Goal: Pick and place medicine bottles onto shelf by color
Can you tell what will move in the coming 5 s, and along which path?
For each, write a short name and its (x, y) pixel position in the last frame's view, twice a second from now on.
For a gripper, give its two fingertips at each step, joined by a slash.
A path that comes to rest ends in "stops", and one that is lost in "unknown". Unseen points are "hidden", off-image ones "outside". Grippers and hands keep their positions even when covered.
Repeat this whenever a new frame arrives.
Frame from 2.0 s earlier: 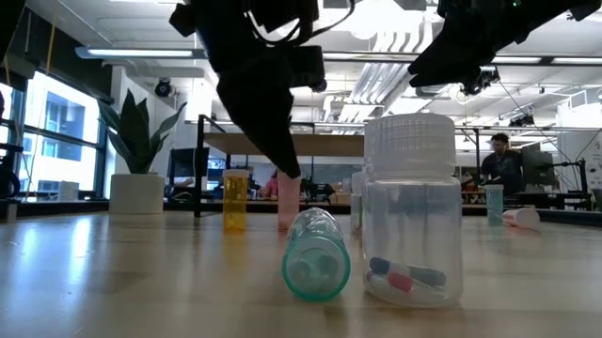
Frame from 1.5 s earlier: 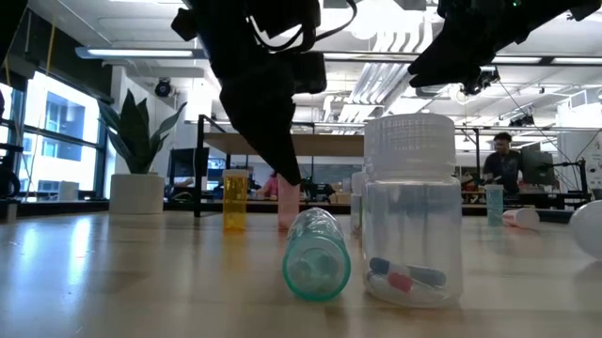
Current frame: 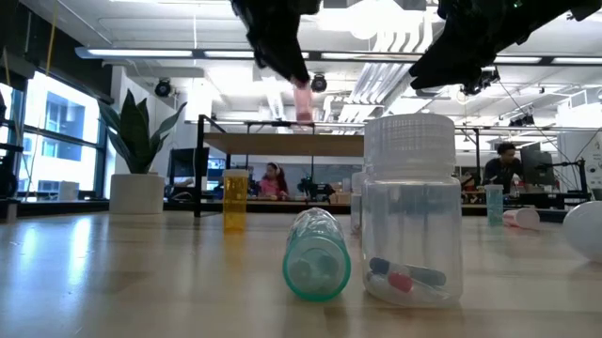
pink pill bottle: (303, 101) (276, 97) (258, 111) (255, 117) (252, 122) (250, 127) stops
robot's left gripper: (302, 85)/(304, 81) (268, 90)/(273, 89) (251, 94)/(257, 91) (248, 113)/(255, 111) (249, 124)/(255, 123) (246, 124)/(254, 123) (246, 124)/(257, 123) (258, 93)/(269, 88) (252, 95)/(260, 89) (257, 87)/(261, 79) (281, 87)/(282, 74)

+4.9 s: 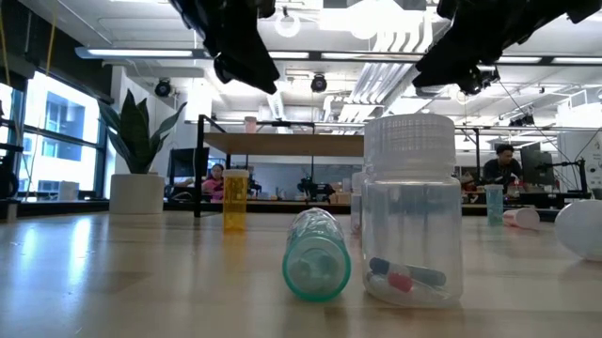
small clear bottle with green label: (368, 204) (368, 204) (368, 204) (368, 204) (368, 204) (368, 204) (339, 172) (303, 116) (304, 78) (323, 82) (330, 99)
robot's left gripper: (275, 91)/(277, 80) (272, 87)/(271, 75) (277, 68)/(276, 51) (276, 70)/(275, 53) (276, 70)/(274, 54) (275, 70)/(274, 54) (252, 93)/(247, 83) (235, 98)/(230, 89) stops
robot's right gripper: (415, 70)/(412, 85) (402, 40)/(392, 62) (379, 75)/(368, 96) (370, 141)/(357, 150) (362, 178)/(352, 182) (358, 184)/(349, 187) (339, 164)/(335, 167) (284, 89)/(287, 93) (296, 61)/(301, 65) (317, 58)/(321, 62) (328, 103)/(334, 106)

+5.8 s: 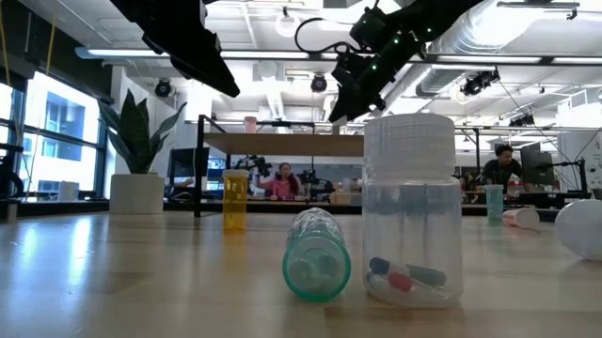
robot's left gripper: (237, 94)/(232, 85) (237, 94)/(232, 85) (231, 92)/(224, 82) (170, 76)/(153, 57) (120, 75)/(93, 50) (144, 63)/(122, 43) (189, 15)/outside (244, 56)/(224, 30) (304, 73)/(276, 34) (359, 134)/(336, 102) (396, 141)/(392, 108)
robot's right gripper: (330, 122)/(335, 125) (330, 123)/(338, 126) (337, 77)/(343, 85) (363, 35)/(362, 48) (382, 55)/(377, 72) (412, 48)/(406, 64) (424, 28)/(413, 49) (424, 29)/(414, 50) (425, 30)/(415, 51) (426, 55)/(416, 72) (432, 46)/(420, 66)

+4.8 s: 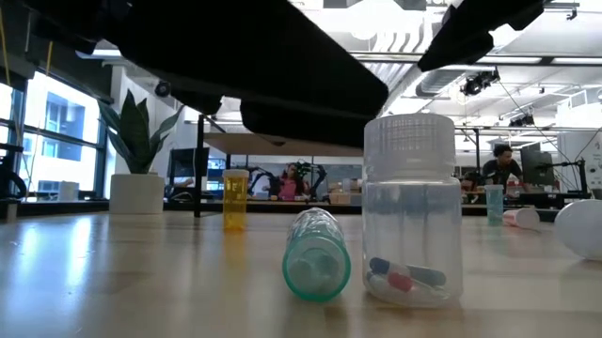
clear bottle with capsules: (412, 210) (412, 210) (413, 210) (413, 210) (398, 131) (382, 52) (357, 55) (347, 93) (345, 120) stops
robot's left gripper: (393, 144)/(389, 114) (395, 142)/(392, 106) (438, 194)/(454, 180) (451, 187)/(475, 178) (459, 152)/(470, 142) (404, 26)/(408, 13) (359, 41)/(364, 36) (349, 99)/(355, 94) (347, 116)/(353, 113) (347, 122)/(354, 118) (347, 121)/(357, 116)
robot's right gripper: (433, 47)/(420, 67) (432, 46)/(420, 66) (433, 46)/(420, 66) (434, 45)/(421, 65) (433, 31)/(419, 53) outside outside outside stops

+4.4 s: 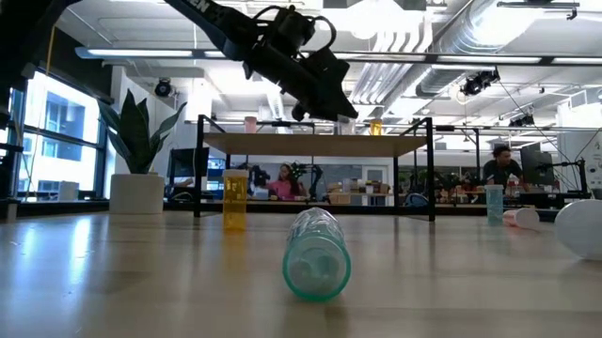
robot's left gripper: (347, 121)/(354, 118) (346, 123)/(355, 118) (340, 97)/(351, 88) (302, 40)/(309, 26) (270, 62)/(273, 46) (233, 69)/(229, 48) (216, 71)/(217, 56) (216, 72)/(217, 57) (216, 72)/(217, 57) stops
robot's right gripper: outside outside outside outside outside/(416, 14) (376, 53)/(372, 64) (305, 98)/(305, 105) (248, 138)/(253, 143) (236, 158)/(244, 161) (232, 162)/(240, 165) (229, 155)/(237, 161)

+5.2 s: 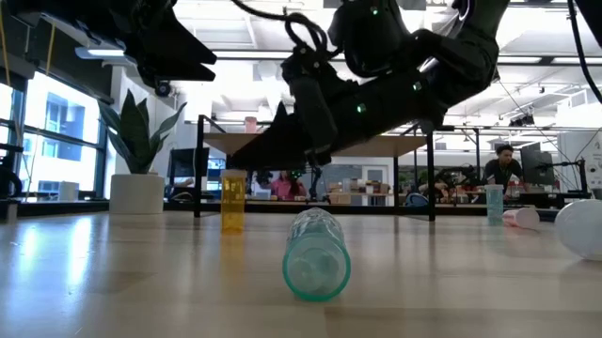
amber pill bottle: (233, 201) (233, 201) (233, 201) (233, 199) (236, 172) (260, 75) (317, 22) (384, 57) (392, 87) (378, 121) (379, 125)
robot's right gripper: (228, 162)/(236, 167) (227, 173)/(235, 176) (227, 172)/(233, 175) (229, 174)/(233, 176) (229, 145)/(233, 149) (255, 43)/(258, 48) outside (393, 43)/(398, 47) (388, 76)/(395, 80) (372, 111)/(379, 113) (376, 116)/(382, 118)

